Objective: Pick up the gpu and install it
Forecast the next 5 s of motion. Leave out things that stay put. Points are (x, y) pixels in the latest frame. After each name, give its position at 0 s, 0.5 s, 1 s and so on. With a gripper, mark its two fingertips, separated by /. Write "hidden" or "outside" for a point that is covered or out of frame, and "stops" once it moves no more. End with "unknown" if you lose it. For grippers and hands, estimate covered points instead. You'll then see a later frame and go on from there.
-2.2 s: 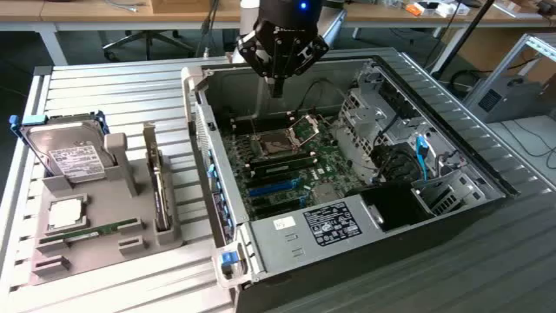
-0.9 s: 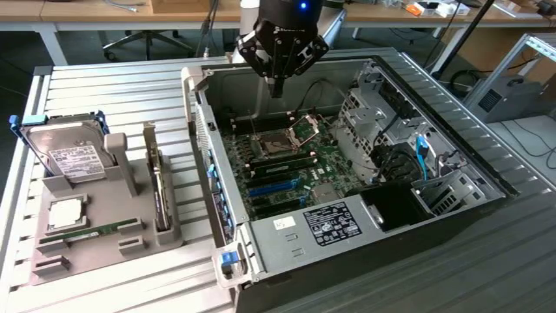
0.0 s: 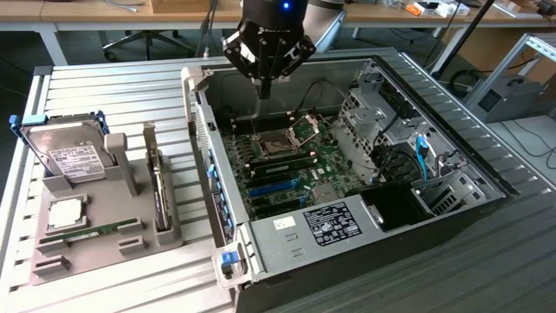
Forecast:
gripper: (262, 92)/(262, 92) (255, 93)/(254, 93) (246, 94)/(246, 94) (236, 95)/(236, 95) (225, 97)/(225, 97) (211, 98)/(210, 98) (199, 100)/(199, 100) (190, 101)/(189, 101) (182, 102)/(181, 102) (174, 103)/(174, 103) (166, 104)/(165, 104)

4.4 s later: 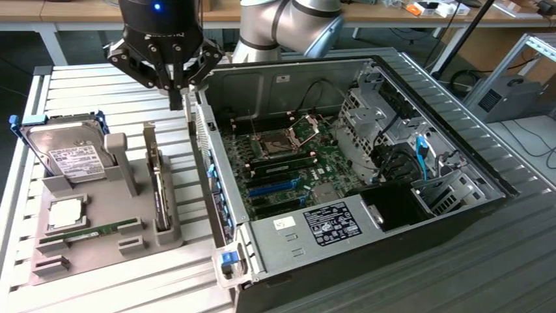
gripper: (176, 103)/(176, 103) (167, 104)/(167, 104) (160, 105)/(159, 105) (150, 106)/(149, 106) (144, 107)/(144, 107) (138, 108)/(138, 108) (137, 108)/(137, 108) (137, 108)/(137, 108) (137, 112)/(137, 112) (137, 116)/(136, 116) (137, 119)/(136, 119)

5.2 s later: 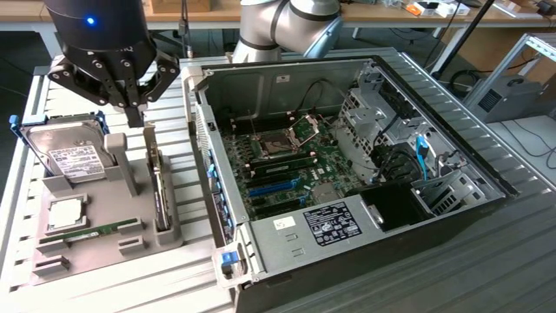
gripper: (136, 120)/(136, 120) (136, 122)/(135, 122) (135, 124)/(135, 124) (135, 125)/(135, 125) (135, 125)/(135, 125) (135, 125)/(135, 125) (135, 125)/(134, 125) (146, 124)/(123, 126) (151, 123)/(118, 126) (152, 128)/(120, 131) (154, 136)/(123, 139)

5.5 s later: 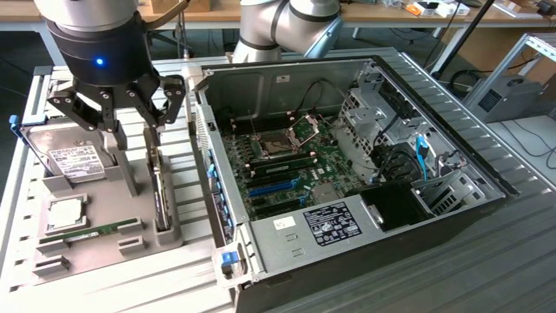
gripper: (155, 140)/(125, 143) (156, 144)/(126, 148) (157, 147)/(127, 151) (158, 151)/(129, 154) (158, 153)/(129, 156) (158, 154)/(130, 157) (159, 155)/(130, 159) (159, 156)/(131, 160) (160, 158)/(131, 162) (161, 162)/(133, 165) (161, 165)/(134, 168)

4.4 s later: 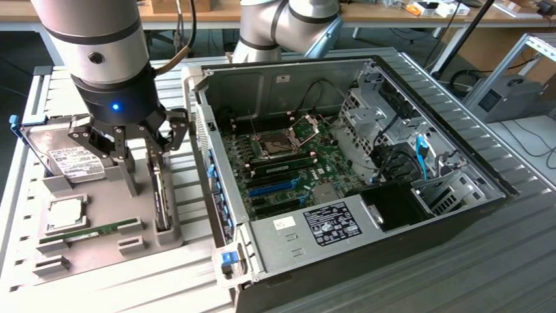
gripper: (160, 161)/(133, 165) (161, 164)/(134, 168) (161, 165)/(134, 169) (161, 165)/(134, 169) (161, 165)/(134, 169) (162, 167)/(135, 171) (162, 169)/(136, 173) stops

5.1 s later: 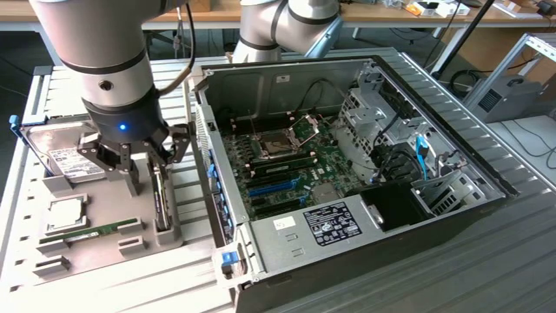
gripper: (163, 173)/(137, 176) (164, 174)/(138, 178) (164, 176)/(138, 179) (164, 176)/(138, 180) (164, 176)/(138, 180) (164, 177)/(139, 181) (165, 180)/(140, 183) (165, 181)/(140, 184) stops

